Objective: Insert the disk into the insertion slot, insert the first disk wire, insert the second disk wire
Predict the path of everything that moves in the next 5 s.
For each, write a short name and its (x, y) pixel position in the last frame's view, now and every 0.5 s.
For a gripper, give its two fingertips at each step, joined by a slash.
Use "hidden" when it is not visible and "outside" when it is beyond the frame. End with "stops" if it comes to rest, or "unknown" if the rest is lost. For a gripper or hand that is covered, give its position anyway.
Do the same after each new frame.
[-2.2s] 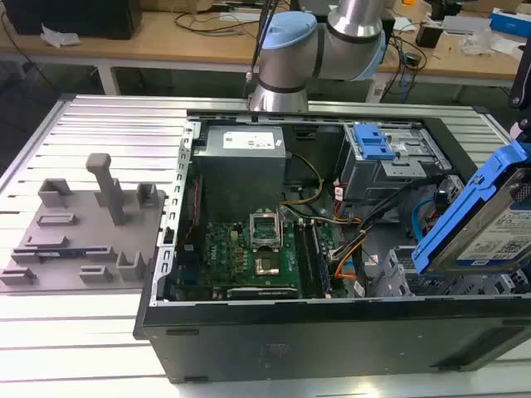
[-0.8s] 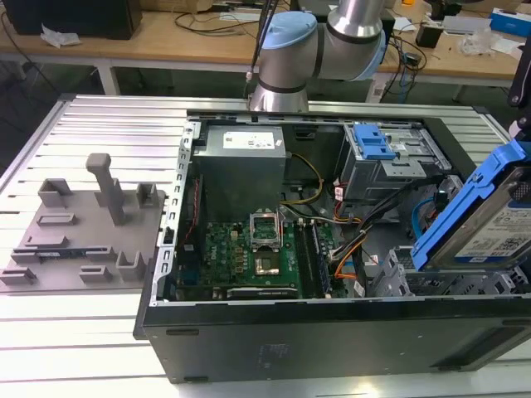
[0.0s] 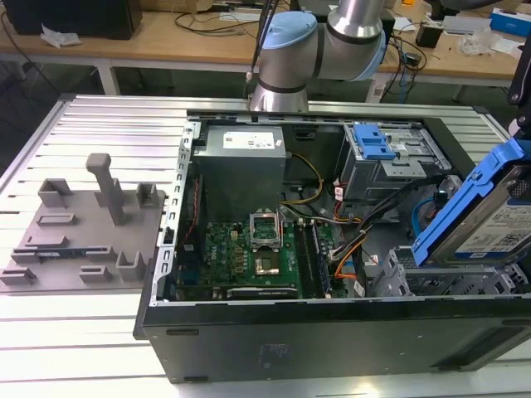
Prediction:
hard drive in blue caddy: (500, 209) (500, 208) (500, 208) (499, 206) (494, 202) (490, 199) (488, 198) (487, 199) (486, 201) (485, 203) (483, 205)
gripper: (505, 168)/(523, 193) (507, 169)/(525, 193) (507, 169)/(525, 193) (503, 167)/(521, 191) (498, 163)/(515, 187) (492, 159)/(508, 182) (489, 160)/(506, 182) (489, 160)/(505, 183) (487, 163)/(503, 186) (485, 166)/(502, 189) (484, 169)/(500, 192)

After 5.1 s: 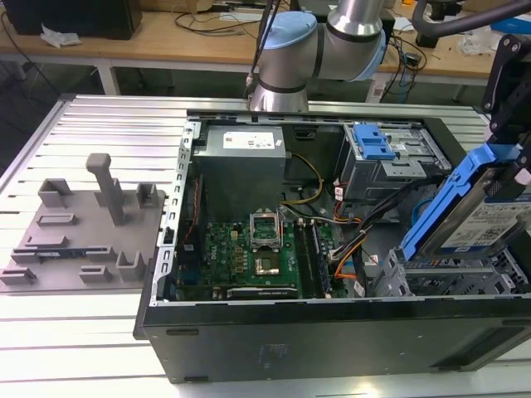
hard drive in blue caddy: (483, 206) (481, 210) (478, 215) (475, 220) (472, 224) (466, 231) (460, 239) (443, 259) (423, 282) stops
gripper: (483, 170)/(499, 192) (481, 174)/(496, 196) (479, 178)/(494, 201) (475, 184)/(489, 207) (470, 190)/(484, 213) (465, 199)/(478, 221) (457, 209)/(470, 231) (449, 211)/(465, 241) stops

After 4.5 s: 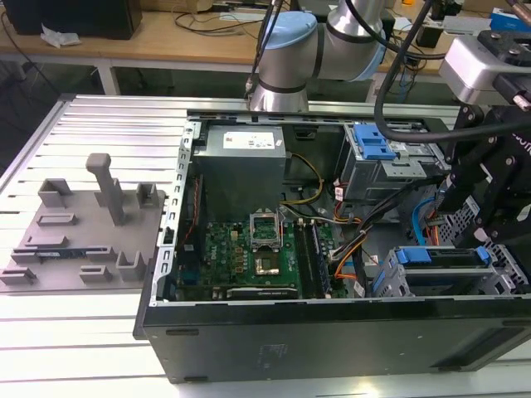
gripper: (448, 210)/(466, 243) (448, 210)/(466, 243) (447, 209)/(465, 242) (443, 203)/(461, 234) (443, 203)/(463, 229) (437, 190)/(458, 212) (453, 183)/(474, 203) (464, 186)/(486, 205) (466, 188)/(487, 207) (463, 187)/(483, 205) (456, 180)/(475, 195)

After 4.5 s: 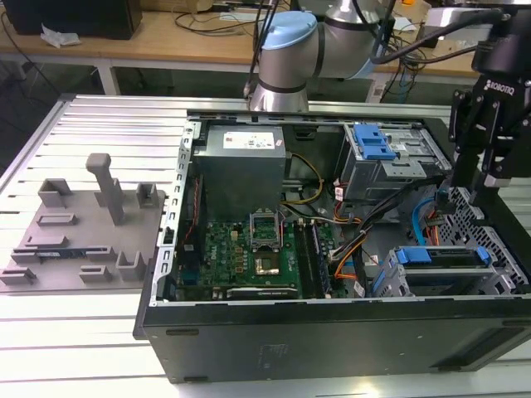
gripper: (463, 187)/(483, 205) (456, 180)/(475, 195) (451, 183)/(469, 197) (450, 189)/(467, 204) (444, 192)/(459, 206) (443, 193)/(454, 203) (448, 194)/(459, 205) (448, 195)/(459, 205) (444, 196)/(454, 206) stops

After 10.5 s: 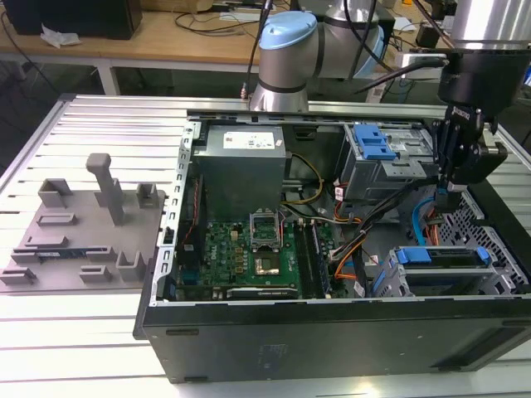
gripper: (447, 203)/(449, 206) (446, 201)/(448, 204) (448, 205)/(450, 208) (449, 200)/(451, 203) (454, 203)/(457, 207) (449, 196)/(451, 200) (448, 194)/(450, 198) (452, 197)/(454, 201) (453, 196)/(454, 200) (458, 203)/(460, 207) (460, 207)/(462, 212)

